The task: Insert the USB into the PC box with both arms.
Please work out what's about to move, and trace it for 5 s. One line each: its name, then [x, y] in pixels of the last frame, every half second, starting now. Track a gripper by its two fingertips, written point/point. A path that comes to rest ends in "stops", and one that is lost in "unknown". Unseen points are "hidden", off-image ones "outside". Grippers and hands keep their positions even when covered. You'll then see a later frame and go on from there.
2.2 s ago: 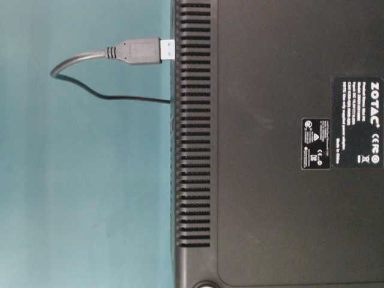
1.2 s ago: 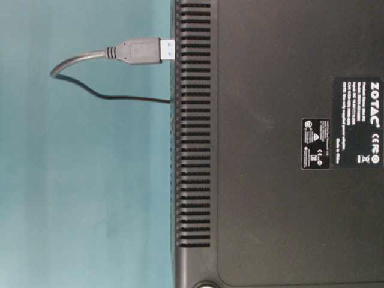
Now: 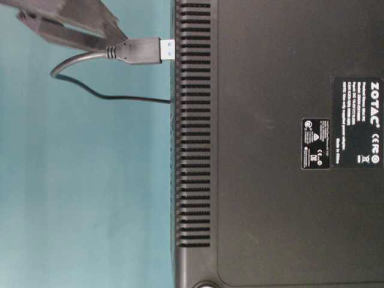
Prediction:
black USB cable plug: [142, 51] [142, 51] [142, 51] [141, 53] [119, 77] [114, 108] [134, 132] [136, 128] [141, 127] [147, 127] [148, 128]
black robot gripper: [125, 41]/[135, 56] [134, 45]/[144, 67] [139, 46]/[143, 60] [140, 51]/[143, 60] [119, 77]/[123, 83] [116, 108]/[119, 111] [137, 131]/[139, 132] [138, 126]/[140, 128] [144, 126]/[145, 128] [150, 127]/[150, 129] [151, 129]/[151, 130]

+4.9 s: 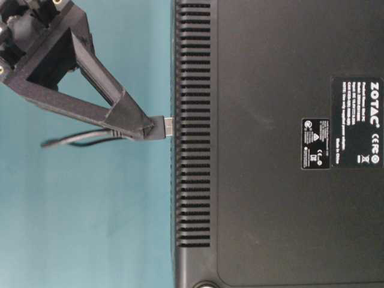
black robot gripper: [151, 128]/[151, 130] [152, 129]/[152, 131] [153, 128]/[153, 129] [155, 126]/[154, 128] [157, 126]/[156, 128] [170, 118]/[160, 122] [155, 111]/[145, 115] [120, 135]/[120, 132] [119, 140]/[120, 134] [121, 138]/[122, 131] [122, 141]/[123, 134]

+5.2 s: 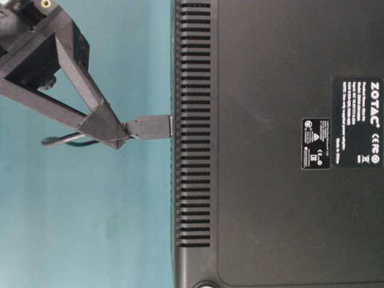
black robot gripper: [123, 143]/[124, 134] [124, 143]/[125, 134] [126, 143]/[127, 134] [125, 141]/[125, 133] [125, 142]/[125, 133] [132, 130]/[128, 125] [129, 111]/[124, 109] [95, 74]/[97, 73] [78, 45]/[82, 43] [64, 17]/[67, 15] [53, 0]/[57, 0]

